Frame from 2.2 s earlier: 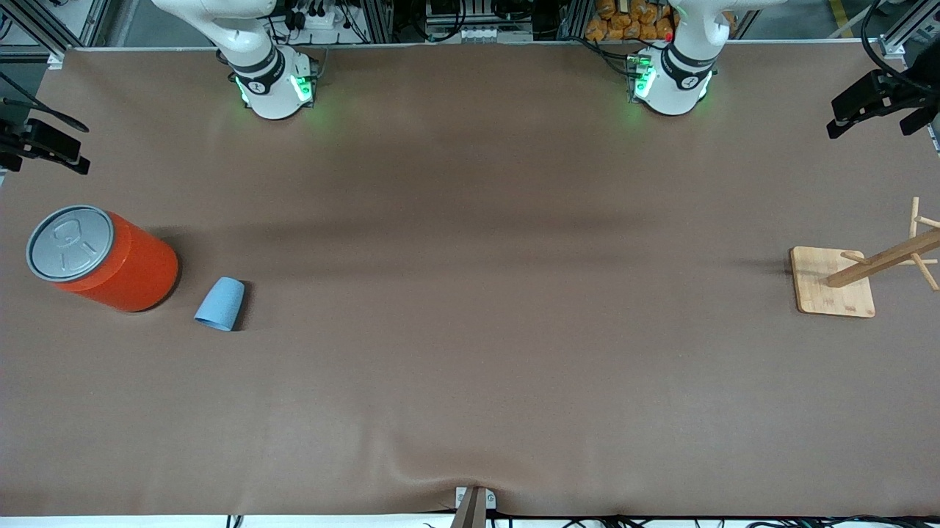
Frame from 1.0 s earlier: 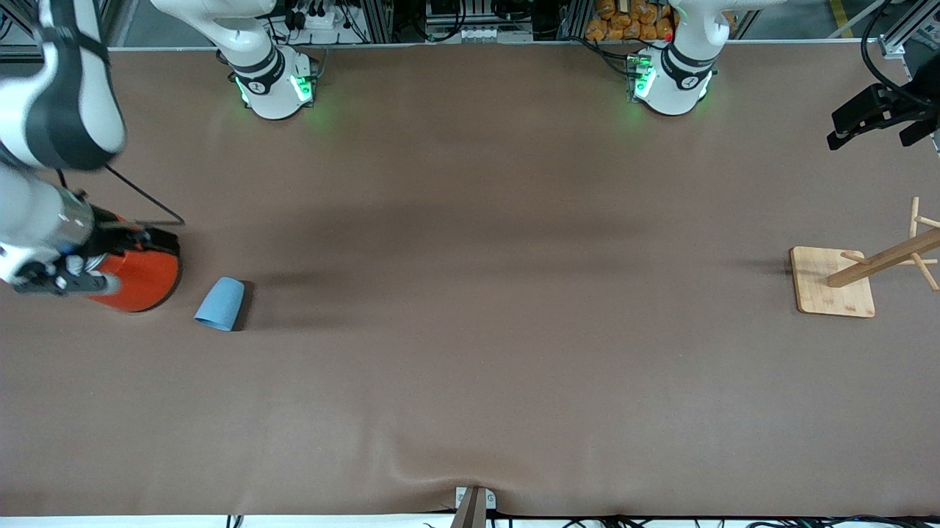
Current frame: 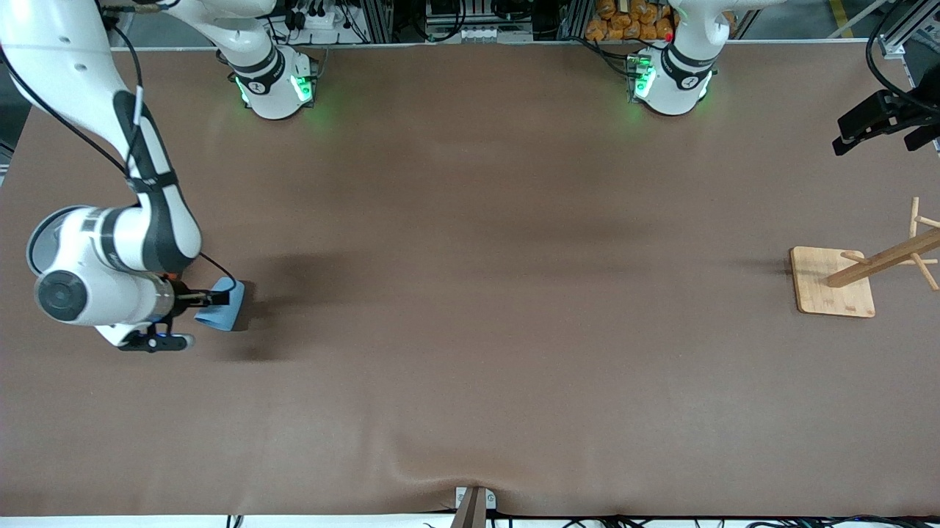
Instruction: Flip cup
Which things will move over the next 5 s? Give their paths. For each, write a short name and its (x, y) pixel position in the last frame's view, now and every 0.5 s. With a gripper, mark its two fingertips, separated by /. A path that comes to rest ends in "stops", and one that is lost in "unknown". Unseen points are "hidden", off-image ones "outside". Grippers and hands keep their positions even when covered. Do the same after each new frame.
light blue cup: (220, 304) (220, 304) (220, 304) (221, 305) (213, 316) (209, 315) (291, 318) (378, 309) (419, 288) (444, 264) (457, 262)
robot's left gripper: (838, 150)/(905, 145) (838, 149)/(905, 144) (839, 149)/(905, 144) (842, 145)/(909, 140) (842, 145)/(909, 140) (841, 145)/(908, 140) (843, 142)/(911, 137) (848, 142)/(916, 136) (852, 141)/(919, 135) (866, 133)/(935, 126) (867, 133)/(937, 126)
robot's right gripper: (184, 299)/(224, 299) (193, 301)/(231, 302) (196, 301)/(234, 302) (202, 303)/(234, 304) (201, 322)/(234, 316) (184, 315)/(218, 303) (262, 326)/(290, 301) (373, 322)/(387, 289) (416, 311)/(414, 277) (451, 279)/(445, 248) (461, 280)/(456, 250)

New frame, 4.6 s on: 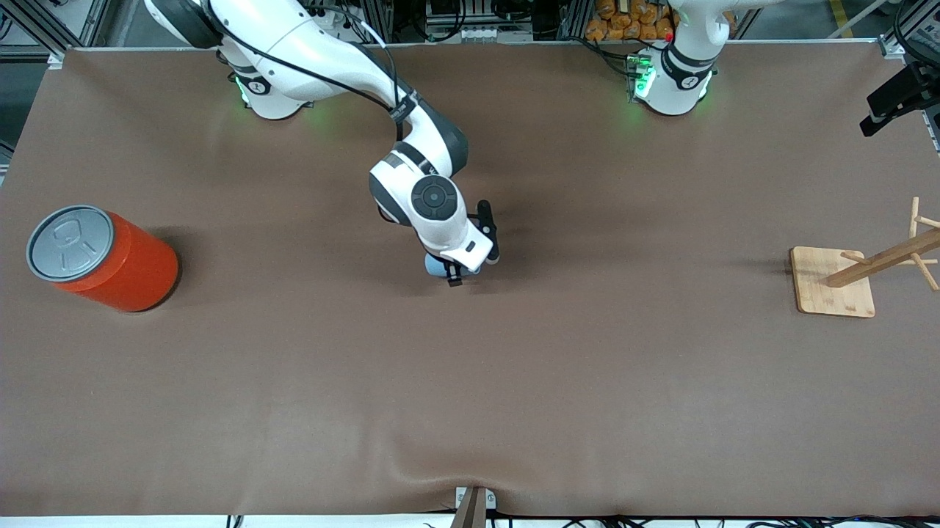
robot's left gripper: (866, 132)/(936, 125) (867, 134)/(936, 127) (864, 134)/(933, 127) (806, 150)/(863, 150) (740, 200)/(785, 202) (724, 208)/(766, 211) (664, 241)/(696, 239) (599, 256)/(625, 251) (554, 259)/(576, 249) (518, 257)/(535, 249) (506, 261)/(518, 256)
robot's right gripper: (455, 276)/(450, 245) (463, 279)/(458, 249) (465, 281)/(460, 250) (463, 284)/(458, 249) (460, 281)/(457, 245) (455, 281)/(455, 242) (411, 302)/(426, 263) (324, 332)/(352, 298) (204, 298)/(242, 264) (119, 222)/(173, 203) (66, 190)/(122, 181)

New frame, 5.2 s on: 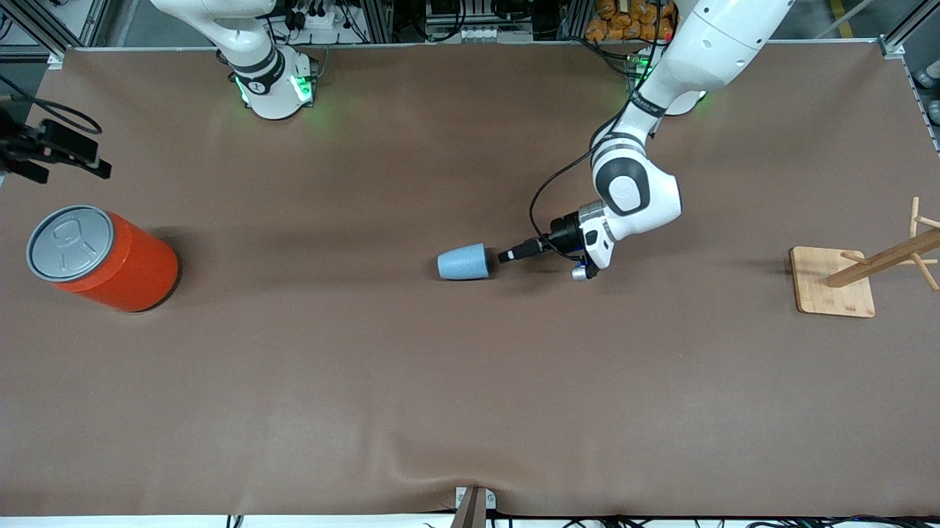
light blue cup: (464, 263) (464, 263) (464, 263) (467, 266) (496, 293) (557, 315) (632, 330) (690, 330) (700, 313) (700, 304) (695, 300)
robot's left gripper: (499, 259)/(510, 254) (489, 265)/(499, 260) (473, 263)/(478, 261) (472, 267)/(473, 266) (500, 295)/(500, 294) (566, 325)/(566, 324) (646, 338)/(647, 338) (695, 332)/(697, 332) (705, 316)/(707, 315) (682, 304)/(684, 304) (685, 306)/(690, 304)
robot's right gripper: (50, 177)/(108, 172) (28, 151)/(90, 152) (25, 151)/(90, 153) (32, 163)/(96, 165) (41, 171)/(104, 173) stops

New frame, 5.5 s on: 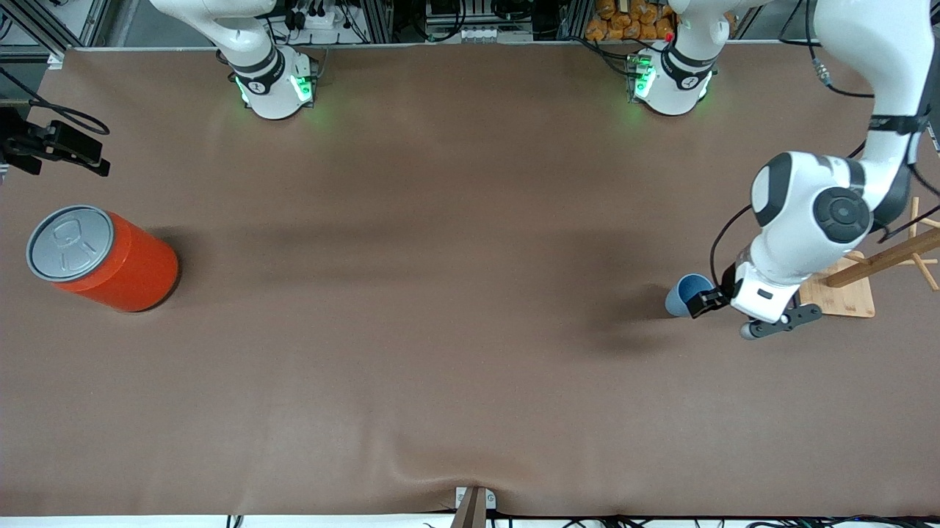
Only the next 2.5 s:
robot's left gripper: (694, 315)/(728, 304) (735, 305)/(781, 289) (785, 265)/(842, 248) (837, 205)/(900, 192) (814, 188)/(878, 179) (808, 177)/(873, 172)

